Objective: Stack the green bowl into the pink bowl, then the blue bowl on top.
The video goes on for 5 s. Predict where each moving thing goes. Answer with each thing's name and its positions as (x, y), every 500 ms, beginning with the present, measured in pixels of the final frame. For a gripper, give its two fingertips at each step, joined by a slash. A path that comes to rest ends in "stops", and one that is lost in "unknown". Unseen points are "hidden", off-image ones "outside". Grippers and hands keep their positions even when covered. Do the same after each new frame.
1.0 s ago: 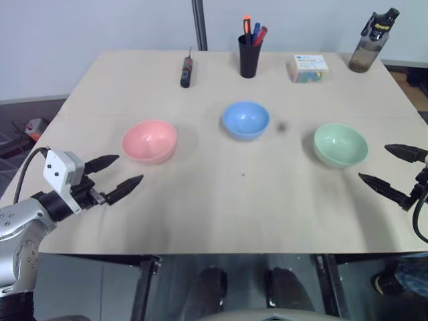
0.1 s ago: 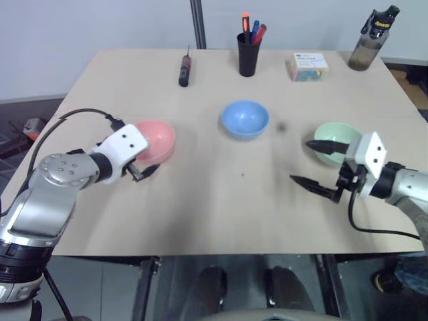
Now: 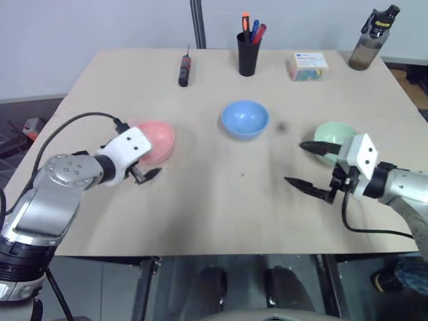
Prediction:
pink bowl: (147, 142) (145, 138) (224, 152) (246, 156) stops
green bowl: (340, 144) (340, 144) (340, 144) (340, 144) (308, 140) (276, 136) (251, 146) (247, 152) stops
blue bowl: (245, 120) (245, 120) (245, 120) (245, 118) (245, 118) (245, 118) (245, 118) (245, 118) (245, 117) (246, 105) (246, 81)
left gripper: (141, 150)/(163, 168) (158, 153)/(166, 160) (223, 172)/(227, 179) (247, 160)/(245, 193) (228, 145)/(234, 175) (209, 131)/(224, 157) (197, 125)/(217, 149) (199, 115)/(213, 142) (219, 103)/(220, 127) (238, 114)/(232, 123) (236, 107)/(237, 114)
right gripper: (299, 145)/(284, 177) (287, 147)/(272, 181) (302, 152)/(284, 183) (314, 150)/(291, 177) (289, 151)/(272, 170) (264, 151)/(252, 163) (245, 152)/(238, 167) (265, 128)/(251, 161) (301, 123)/(279, 153) (311, 126)/(286, 154) (312, 130)/(287, 158)

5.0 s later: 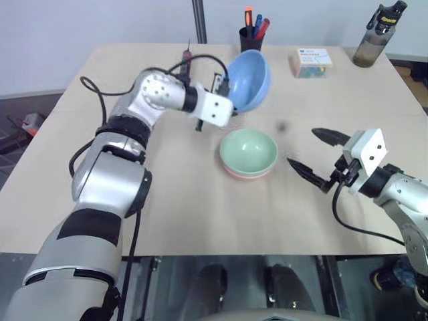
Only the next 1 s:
blue bowl: (246, 81) (255, 138) (245, 147)
left gripper: (236, 107)/(237, 114) (245, 132)/(241, 148) (223, 122)/(227, 154)
right gripper: (312, 130)/(287, 158) (329, 136)/(304, 164) (337, 150)/(317, 181)

